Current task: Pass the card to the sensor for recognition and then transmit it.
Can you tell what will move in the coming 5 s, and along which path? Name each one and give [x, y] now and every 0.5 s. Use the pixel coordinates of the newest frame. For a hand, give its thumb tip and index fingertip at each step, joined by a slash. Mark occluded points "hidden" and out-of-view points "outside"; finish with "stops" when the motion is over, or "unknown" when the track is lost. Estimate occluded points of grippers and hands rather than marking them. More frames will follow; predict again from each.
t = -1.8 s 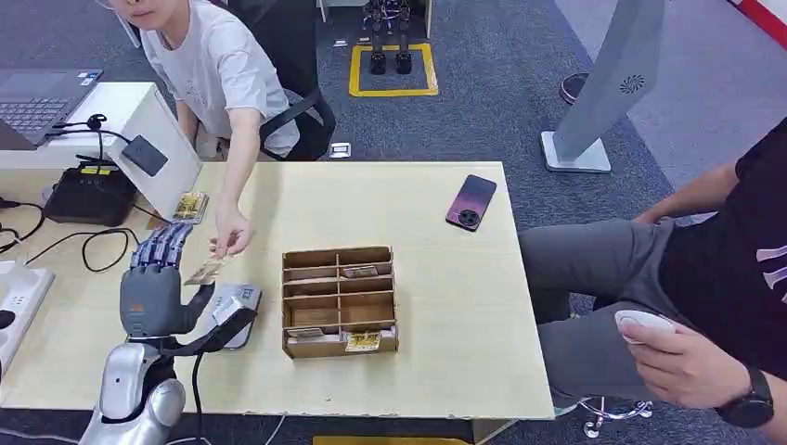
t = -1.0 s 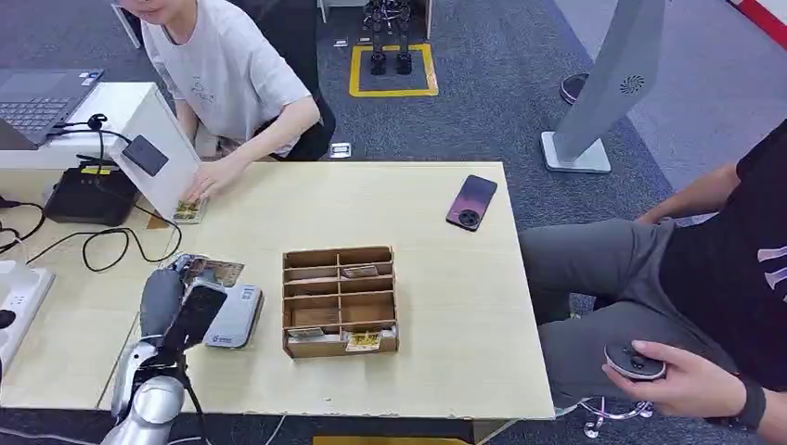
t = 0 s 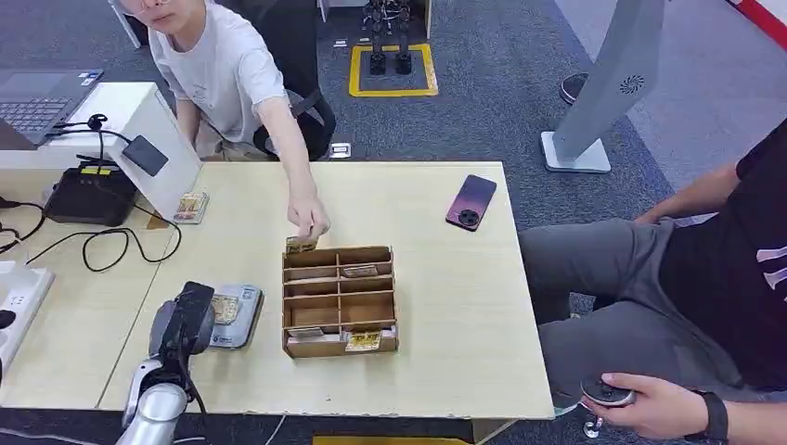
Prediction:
yellow printed card: [216, 307] [224, 311] [205, 278] [171, 224] [176, 210] [180, 196] [212, 194] [230, 203] stops
yellow printed card: [301, 245] [301, 259] hidden hidden hidden [307, 277] stops
white handheld controller: [609, 393] [614, 372] [617, 332] [606, 306] [630, 293] [653, 279] [728, 253] [741, 242] [687, 252] [668, 263] [659, 263]
robot hand: [207, 299]/[193, 296] [214, 304]/[201, 297] [197, 276]/[184, 271] [165, 232]/[149, 223] [168, 224]/[146, 207] [172, 216]/[143, 191] [221, 243]/[181, 187] [273, 287]/[246, 211] [306, 321]/[311, 253] [297, 316]/[300, 245] [292, 312]/[292, 241]
right hand of person in white: [303, 237]/[312, 240] [294, 266]/[305, 268] [295, 272]/[306, 275] [282, 259]/[291, 263] [251, 224]/[257, 232] [220, 190]/[223, 201] [228, 186]/[230, 195] [236, 197]/[243, 209] [235, 200]/[241, 221] [242, 187]/[251, 205] [243, 163]/[252, 175]
operator's right hand with watch: [604, 377]/[580, 401] [610, 356]/[583, 379] [615, 314]/[580, 335] [602, 285]/[572, 305] [636, 277]/[598, 285] [670, 268]/[623, 266] [741, 243]/[701, 239] [752, 234]/[712, 231] [701, 246]/[659, 245] [681, 256]/[639, 258] [671, 255]/[629, 257]

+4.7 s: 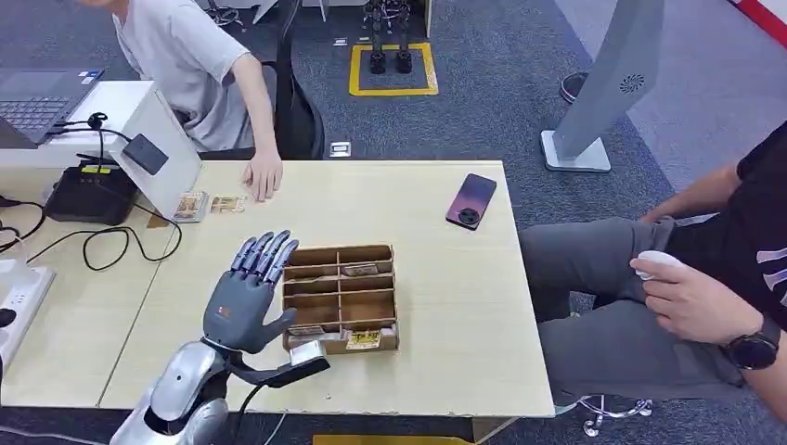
yellow printed card: [307, 277] [307, 277] [307, 277] [307, 277] [306, 278] [286, 254] [241, 193] [221, 180] [200, 167] [194, 172] [210, 201]
white handheld controller: [660, 268] [658, 259] [643, 259] [631, 269] [637, 268] [671, 243] [727, 199] [720, 271] [713, 342] [708, 385] hidden
robot hand: [294, 313]/[295, 242] [291, 311]/[290, 241] [300, 310]/[299, 238] [303, 308]/[302, 239] [297, 296]/[297, 253] [270, 254]/[274, 243] [223, 187]/[229, 176] [203, 177]/[204, 158] [184, 167]/[179, 141] [172, 161]/[164, 130] outside
right hand of person in white: [245, 182]/[255, 199] [242, 151]/[250, 159] [245, 144]/[253, 156] [174, 101]/[170, 108] [171, 100]/[165, 106] [185, 128]/[181, 136] [192, 141]/[183, 146] [197, 143]/[192, 150] [203, 145]/[200, 153] [208, 158]/[210, 169] [210, 188]/[221, 204]
left hand of person in white: outside outside outside [177, 109]/[174, 117] [163, 83]/[158, 89] [168, 81]/[164, 89] outside outside outside outside outside
operator's right hand with watch: [673, 261]/[631, 263] [670, 252]/[628, 253] [655, 253]/[614, 254] [648, 262]/[604, 265] [653, 260]/[610, 265] [694, 236]/[641, 240] [756, 192]/[689, 198] [729, 255]/[685, 275] [701, 318]/[682, 352] [685, 356]/[680, 398] outside

